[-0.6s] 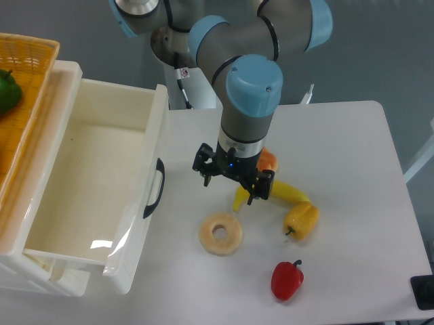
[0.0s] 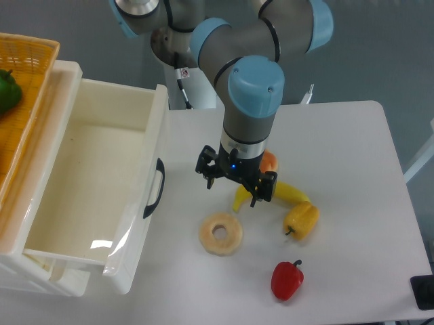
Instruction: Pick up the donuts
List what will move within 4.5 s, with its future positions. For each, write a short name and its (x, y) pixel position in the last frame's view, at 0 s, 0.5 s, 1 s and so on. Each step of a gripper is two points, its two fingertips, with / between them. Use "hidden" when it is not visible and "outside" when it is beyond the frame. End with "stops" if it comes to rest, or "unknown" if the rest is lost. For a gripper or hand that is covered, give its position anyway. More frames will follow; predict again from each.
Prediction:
tan ring donut: (220, 234) (220, 234) (220, 234) (220, 234) (220, 234) (220, 234) (221, 235) (224, 236) (220, 230) (212, 222)
gripper: (252, 202)/(213, 185) (253, 213)/(215, 197) (250, 226)/(214, 210) (248, 238)/(214, 222) (252, 243)/(219, 227) (252, 246)/(219, 231) (248, 246)/(223, 234) (237, 239)/(237, 239) (239, 232)/(239, 232) (231, 223)/(231, 223)

